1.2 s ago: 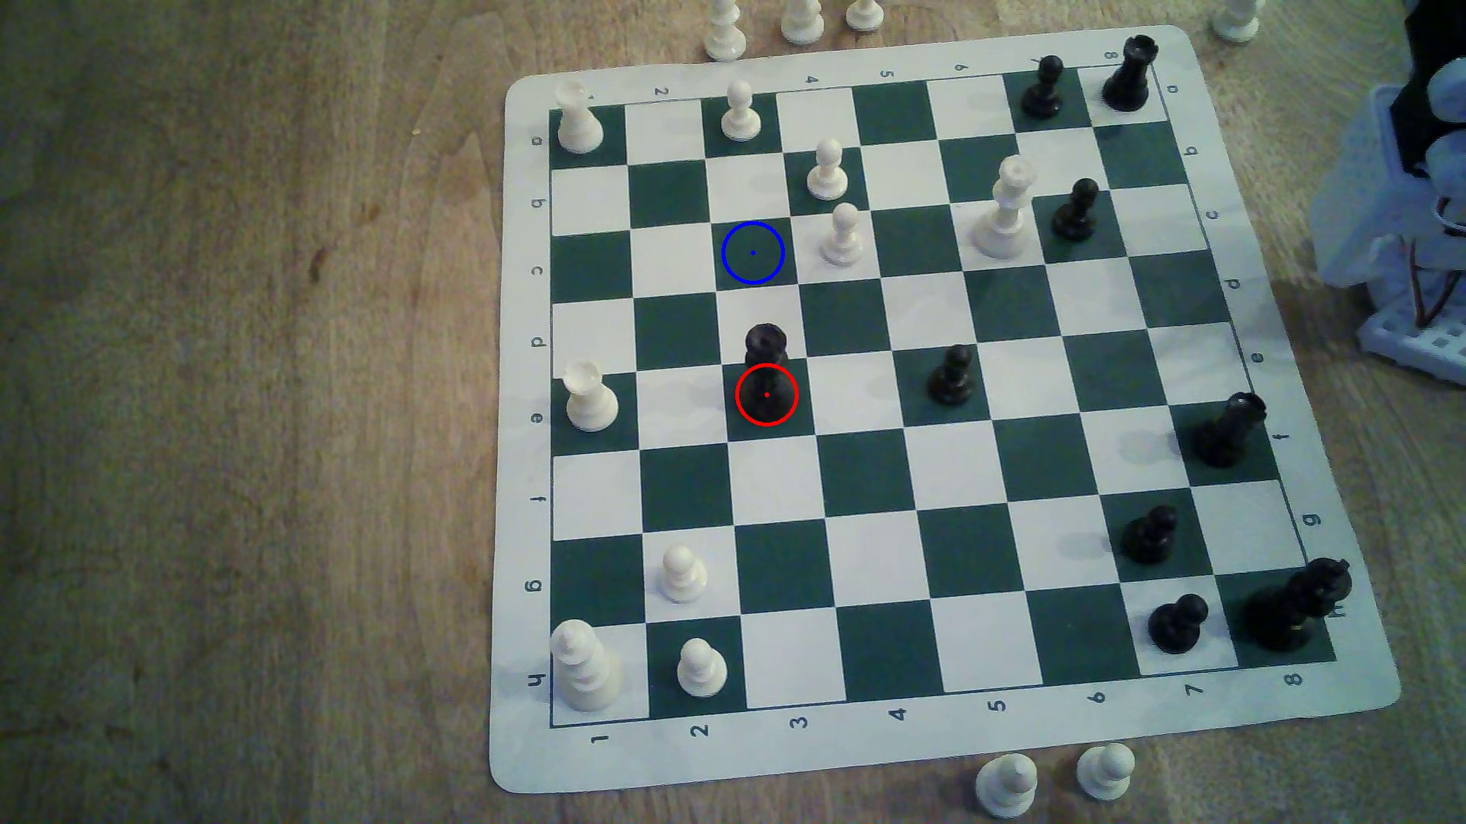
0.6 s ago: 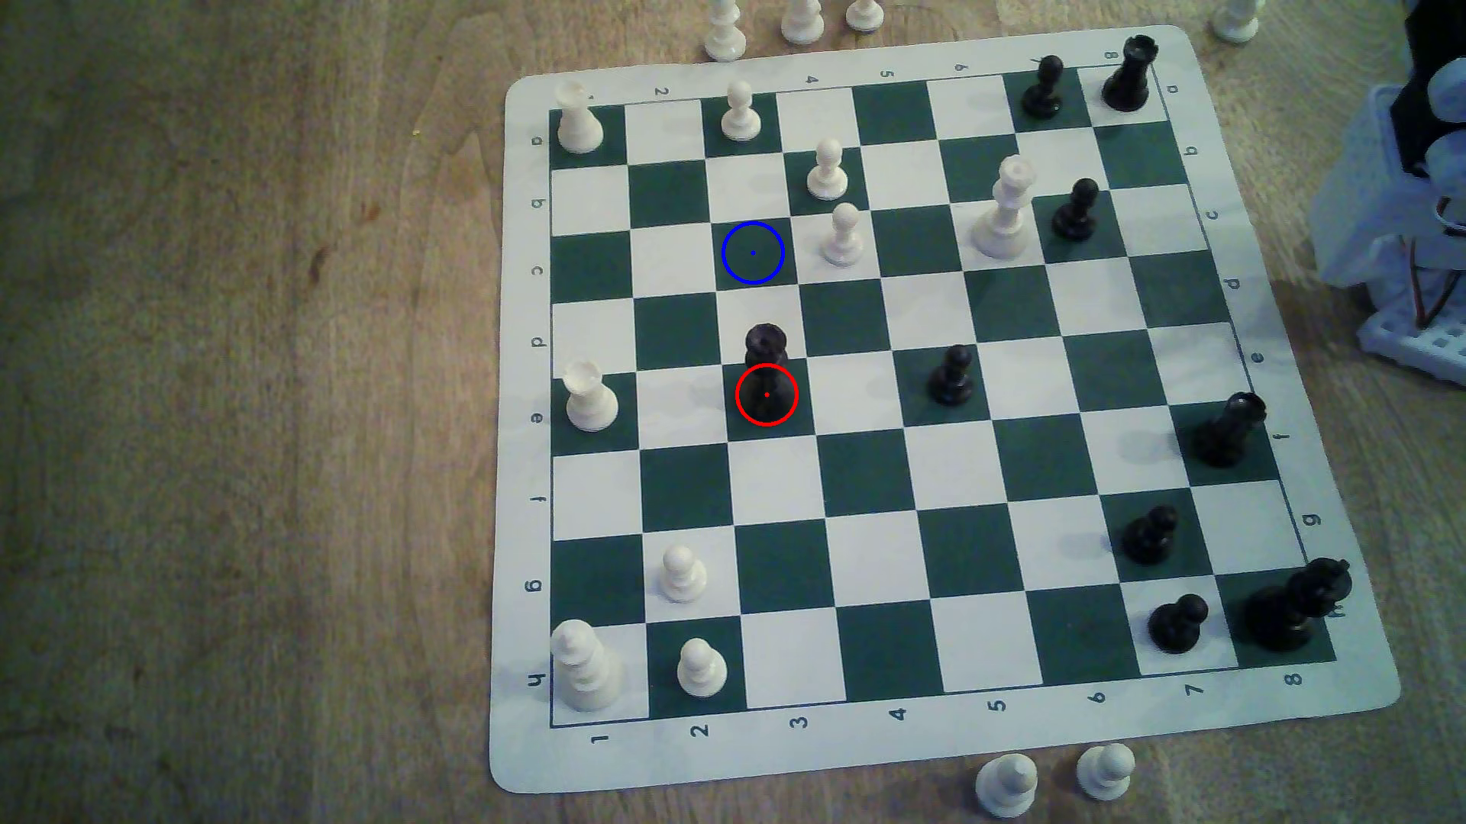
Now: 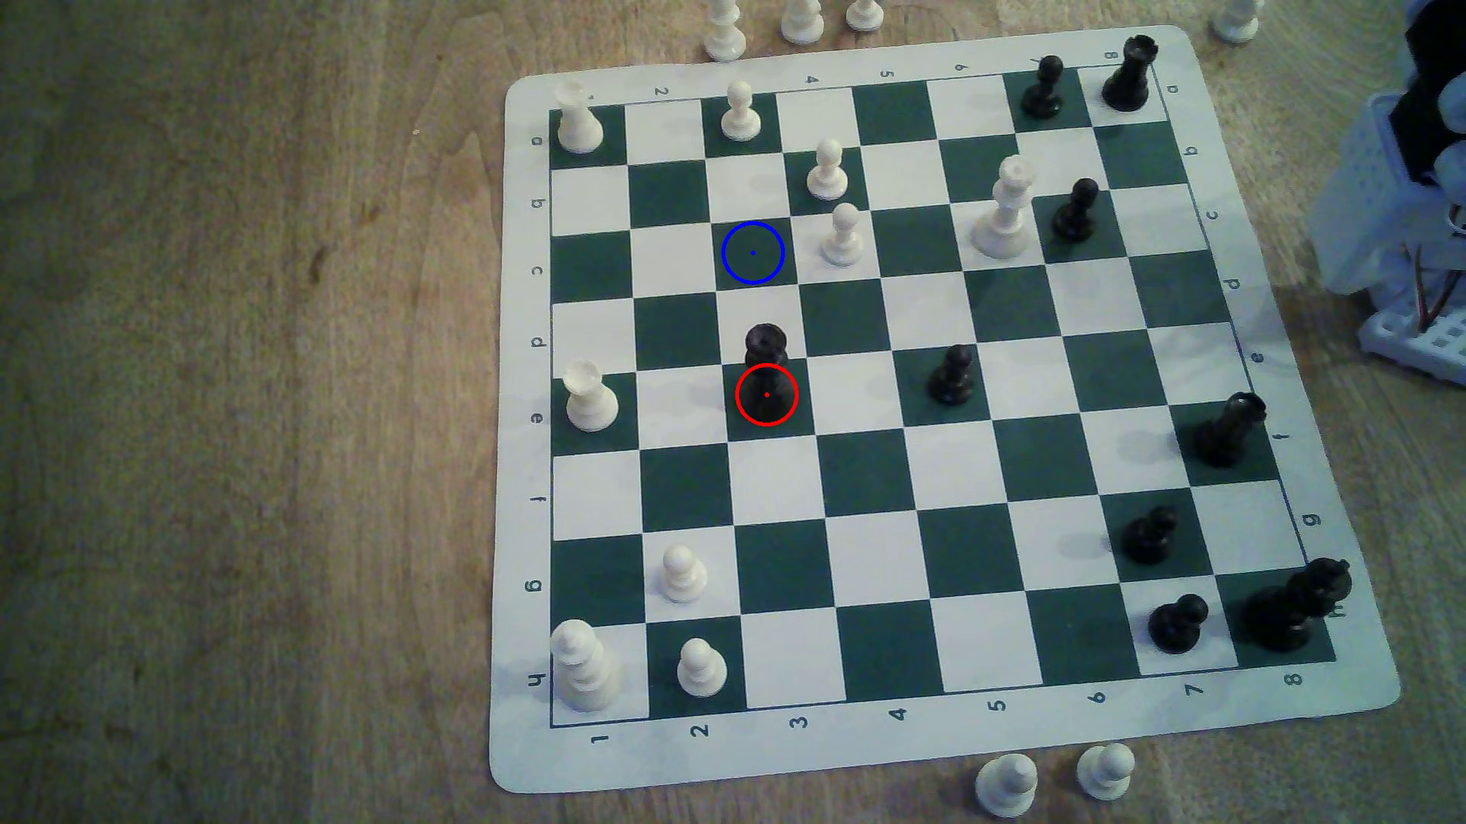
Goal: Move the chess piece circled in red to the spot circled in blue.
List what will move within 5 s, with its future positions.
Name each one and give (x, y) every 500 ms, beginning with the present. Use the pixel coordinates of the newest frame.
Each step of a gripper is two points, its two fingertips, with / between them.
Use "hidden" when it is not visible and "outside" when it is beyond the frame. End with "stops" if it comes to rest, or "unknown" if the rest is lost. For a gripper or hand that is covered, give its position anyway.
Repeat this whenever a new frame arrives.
black chess queen: (767, 373) (767, 373) (767, 373) (767, 373) (767, 373) (767, 373) (767, 373) (766, 372) (761, 352) (751, 270) (742, 188)
gripper: outside outside (945, 238)/(928, 189) (854, 342)/(830, 270) (806, 344)/(791, 286) (777, 357)/(771, 313) (768, 379)/(763, 336) (760, 381)/(756, 347) (754, 381)/(753, 367) (734, 317)/(734, 303) (733, 201)/(734, 188)

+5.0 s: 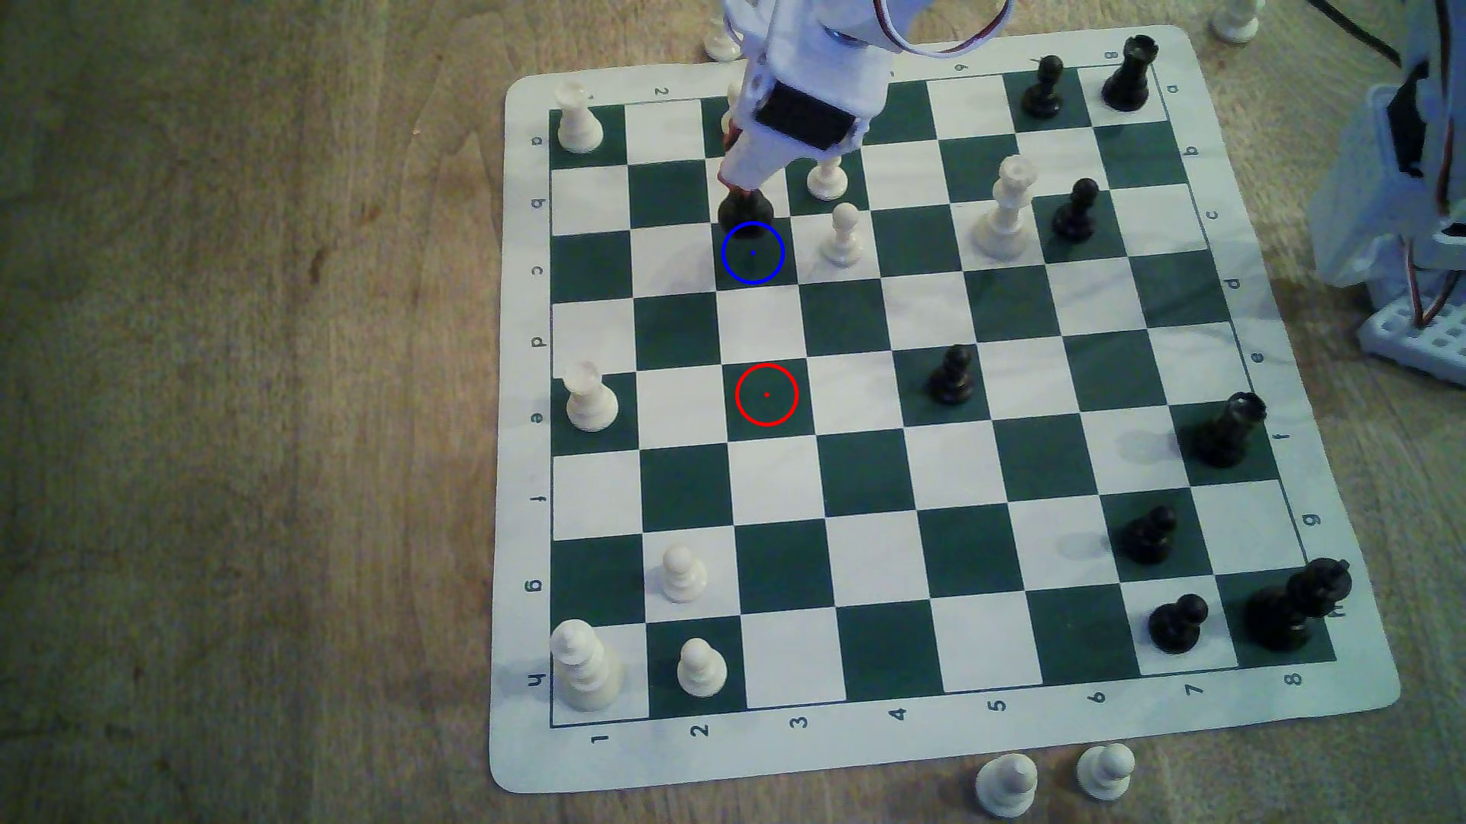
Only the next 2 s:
black chess queen: (742, 188) (746, 212) (751, 228) stops
gripper: (733, 201)/(734, 188) (736, 227)/(737, 214) (738, 238)/(739, 225) (772, 259)/(774, 190) (835, 196)/(827, 122)

